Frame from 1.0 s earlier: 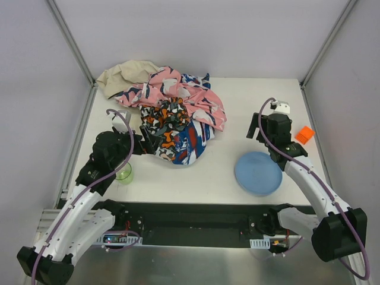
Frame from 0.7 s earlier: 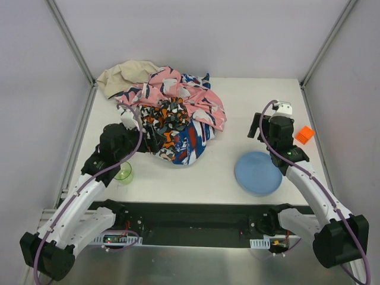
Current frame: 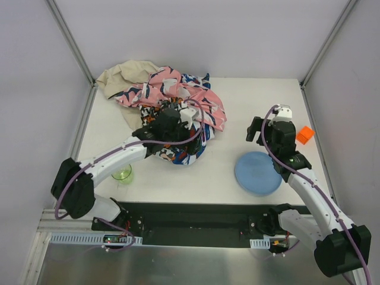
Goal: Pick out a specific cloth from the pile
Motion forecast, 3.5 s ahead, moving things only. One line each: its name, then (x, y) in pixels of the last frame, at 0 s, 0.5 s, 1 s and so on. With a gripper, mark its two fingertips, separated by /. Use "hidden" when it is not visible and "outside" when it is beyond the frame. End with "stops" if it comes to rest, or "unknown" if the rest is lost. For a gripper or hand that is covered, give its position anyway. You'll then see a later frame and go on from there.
red cloth: hidden hidden (189, 118) (181, 118) (178, 120) (208, 108) (250, 91) (257, 108)
pink patterned cloth: (177, 95) (172, 89) (160, 83) (153, 80) (152, 80) (155, 81) (159, 85) (161, 85)
blue patterned cloth: (190, 129) (187, 123) (179, 109) (166, 99) (163, 100) (160, 106) (167, 113) (168, 115)
orange and black camouflage cloth: (165, 123) (166, 116) (157, 100) (144, 84) (141, 85) (138, 98) (142, 106) (144, 106)
beige cloth: (128, 85) (126, 84) (122, 83) (120, 84) (120, 84) (119, 83) (118, 81) (118, 81)
left gripper: (192, 154)/(200, 144) (201, 141)/(207, 139) (180, 107)/(188, 106) (153, 92)/(161, 91) (148, 98)/(157, 97) (147, 110)/(156, 108) (152, 123)/(161, 120) (157, 126)/(167, 118)
right gripper: (249, 141)/(259, 144) (247, 142)/(258, 146) (237, 142)/(248, 145) (195, 118)/(206, 122) (184, 122)/(188, 124) (211, 102)/(215, 104) (256, 81)/(260, 83) (256, 96)/(266, 100)

